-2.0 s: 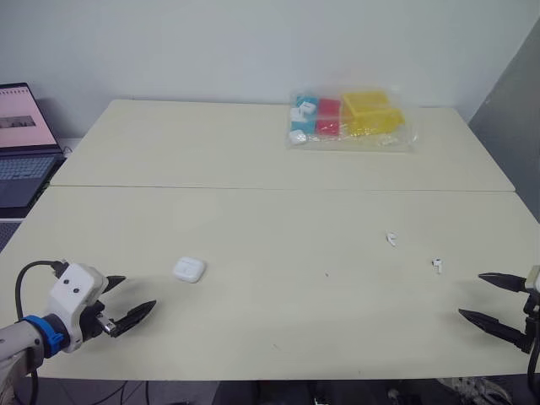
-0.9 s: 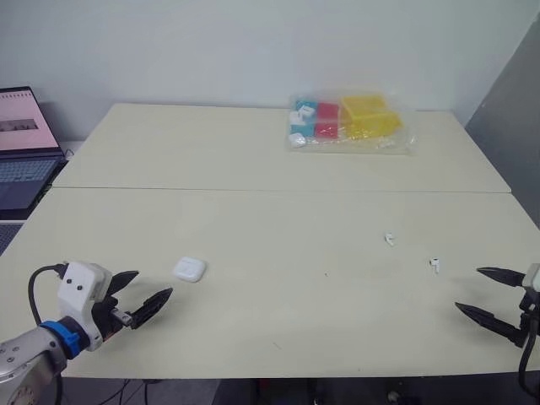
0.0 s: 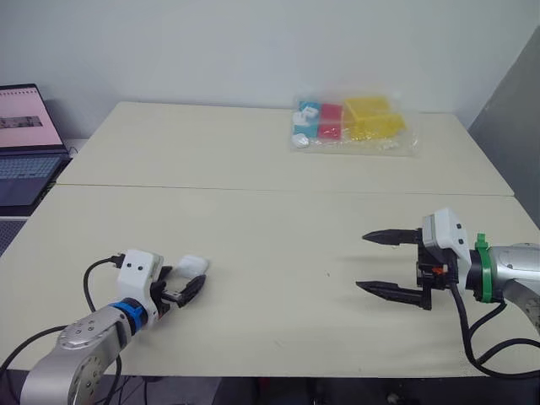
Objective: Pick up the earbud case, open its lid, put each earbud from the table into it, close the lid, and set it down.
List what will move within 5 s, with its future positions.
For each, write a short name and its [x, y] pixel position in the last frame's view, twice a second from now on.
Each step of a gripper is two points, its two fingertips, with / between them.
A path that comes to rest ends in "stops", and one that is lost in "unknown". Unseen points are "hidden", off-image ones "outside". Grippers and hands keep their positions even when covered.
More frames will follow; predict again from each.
white earbud case: [190, 269] [190, 269] [192, 266] [256, 271] [306, 253] [318, 249] [318, 250] [324, 251] [351, 251] [349, 256] [343, 258]
left gripper: [173, 267]/[206, 275] [180, 257]/[210, 268] [182, 257]/[208, 266] [251, 259]/[268, 280] [309, 237]/[313, 270] [323, 231]/[323, 268] [324, 230]/[324, 270] [323, 230]/[325, 273] [315, 238]/[323, 278] [328, 232]/[338, 271] [333, 238]/[342, 277]
right gripper: [362, 237]/[355, 283] [349, 235]/[347, 284] [338, 235]/[338, 286] [354, 227]/[348, 271] [339, 245]/[325, 268] [327, 252]/[311, 267] [321, 254]/[310, 265] [325, 253]/[317, 262] [354, 245]/[350, 262] [352, 247]/[349, 265] [346, 248]/[343, 267]

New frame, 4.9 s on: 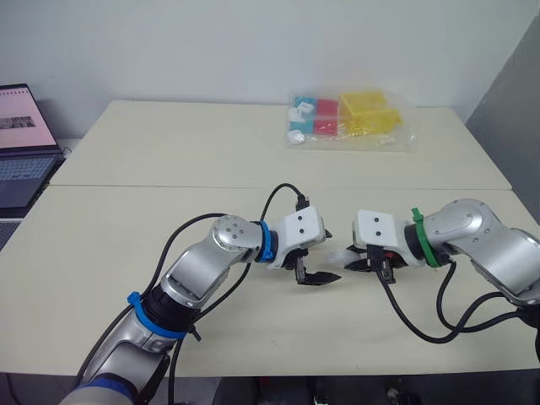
white earbud case: [343, 258] [340, 257] [341, 259] [341, 254] [339, 240] [340, 244] [342, 248] [340, 248] [330, 236] stops
left gripper: [332, 236]/[342, 277] [337, 246]/[343, 276] [336, 249]/[343, 271] [336, 246]/[343, 262] [337, 235]/[343, 249] [337, 240]/[343, 254] [337, 244]/[344, 259] [335, 245]/[342, 261] [326, 238]/[332, 250] stops
right gripper: [347, 248]/[343, 267] [343, 247]/[341, 267] [341, 247]/[341, 272] [347, 234]/[347, 267] [365, 200]/[362, 247] [361, 199]/[356, 246] [357, 199]/[351, 244] [370, 203]/[359, 243] [435, 226]/[413, 246] [436, 253]/[424, 254] [437, 259]/[417, 262]

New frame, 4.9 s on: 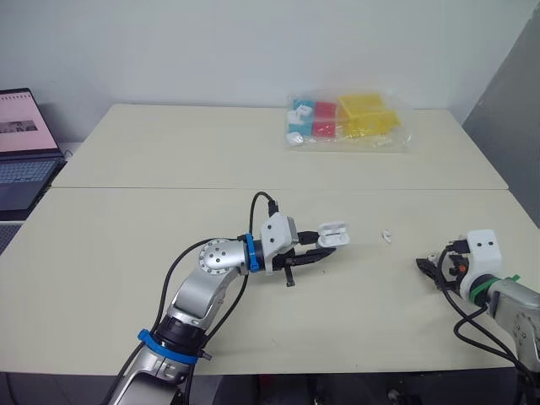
white earbud case: [333, 235] [329, 238] [325, 241] [321, 244] [320, 245] [322, 246] [326, 248] [327, 249] [325, 224] [321, 212] [319, 209]
white earbud: [433, 262] [432, 271] [432, 281] [431, 291] [433, 292] [433, 292] [433, 292] [433, 292] [375, 238] [332, 200] [327, 198]
left gripper: [329, 236]/[336, 249] [325, 239]/[332, 252] [321, 242]/[328, 255] [317, 246]/[324, 258] [317, 246]/[323, 259] [319, 248]/[325, 261] [322, 250]/[329, 263] [323, 251]/[330, 263] [321, 227]/[329, 237] [318, 216]/[326, 225] [317, 213]/[325, 222]
right gripper: [438, 257]/[416, 259] [433, 267]/[420, 272] [428, 277]/[423, 285] [424, 287]/[427, 298] [416, 276]/[422, 299] [421, 276]/[425, 301] [429, 279]/[429, 303] [427, 286]/[428, 300] [371, 231]/[369, 243] [331, 192]/[325, 202] [327, 190]/[321, 200]

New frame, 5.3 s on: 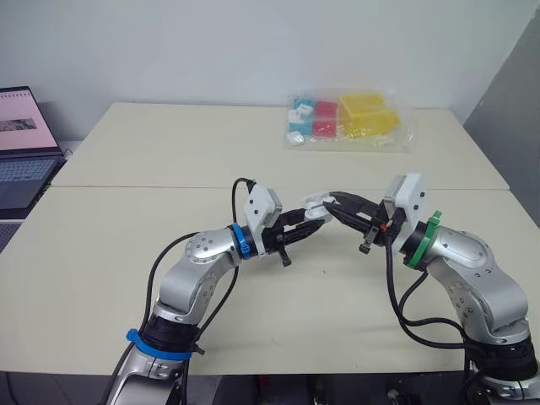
white earbud case: [319, 208] [319, 209] [318, 208] [320, 214] [323, 219] [322, 222] [320, 224] [318, 229] [315, 236] stops
white earbud: [328, 201] [326, 205] [327, 210] [329, 216] [332, 222] [331, 225] [329, 227] [327, 231] [324, 238] stops
white earbud: hidden hidden hidden hidden hidden hidden hidden [394, 264] [419, 282] [428, 287] [431, 289]
left gripper: [316, 212]/[325, 221] [316, 213]/[325, 224] [316, 213]/[324, 222] [318, 218]/[326, 228] [320, 223]/[328, 233] [319, 225]/[327, 236] [318, 227]/[325, 238] [315, 231]/[323, 242] [312, 239]/[320, 250] stops
right gripper: [329, 193]/[322, 202] [327, 197]/[321, 207] [327, 202]/[317, 218] [355, 210]/[342, 224] [384, 219]/[366, 230] [390, 227]/[375, 235] [391, 235]/[380, 240] [390, 259]/[388, 268] [414, 277]/[416, 287] [414, 273]/[421, 294] [414, 268]/[423, 299]

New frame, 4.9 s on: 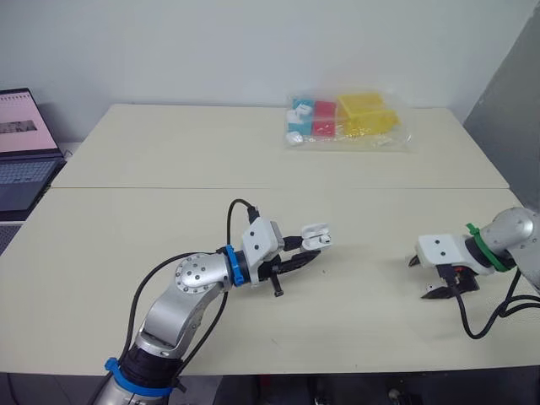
white earbud case: [316, 237] [321, 239] [323, 240] [324, 240] [323, 230] [322, 219] [321, 209] [322, 205] [322, 206] [322, 207] [318, 202]
white earbud: [431, 289] [433, 290] [433, 290] [432, 287] [395, 255] [357, 223] [320, 192] [317, 197] [317, 203] stops
left gripper: [313, 240]/[321, 251] [317, 242]/[326, 252] [320, 243]/[328, 253] [321, 243]/[329, 253] [321, 233]/[329, 242] [321, 222]/[329, 232] [321, 212]/[329, 221] [321, 209]/[329, 220] [321, 211]/[328, 221] [320, 211]/[328, 221] [316, 207]/[324, 216]
right gripper: [409, 266]/[421, 297] [435, 276]/[433, 307] [432, 268]/[426, 295] [432, 278]/[429, 290] [394, 247]/[390, 258] [357, 215]/[350, 227] [319, 184]/[311, 195] [320, 190]/[310, 200] [319, 196]/[310, 206] [319, 199]/[310, 210] [325, 198]/[311, 215]

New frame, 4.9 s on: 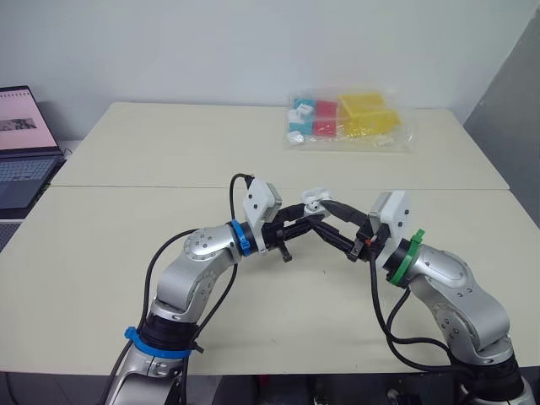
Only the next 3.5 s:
white earbud case: [317, 202] [319, 202] [335, 223] [333, 227] [331, 231] [317, 246] [305, 255] [299, 255]
white earbud: hidden [327, 202] [344, 224] hidden hidden hidden hidden hidden
white earbud: [314, 205] [316, 204] [332, 225] hidden hidden hidden hidden hidden
left gripper: [316, 207]/[324, 216] [316, 206]/[326, 215] [332, 224]/[339, 236] [330, 226]/[338, 238] [329, 228]/[336, 240] [318, 244]/[322, 252] [293, 254]/[299, 266] [253, 250]/[265, 280]
right gripper: [320, 202]/[306, 218] [346, 185]/[332, 204] [343, 164]/[341, 167] [336, 190]/[335, 193] [330, 216]/[329, 219] [345, 231]/[343, 235] [358, 242]/[357, 250] [362, 251]/[362, 271]

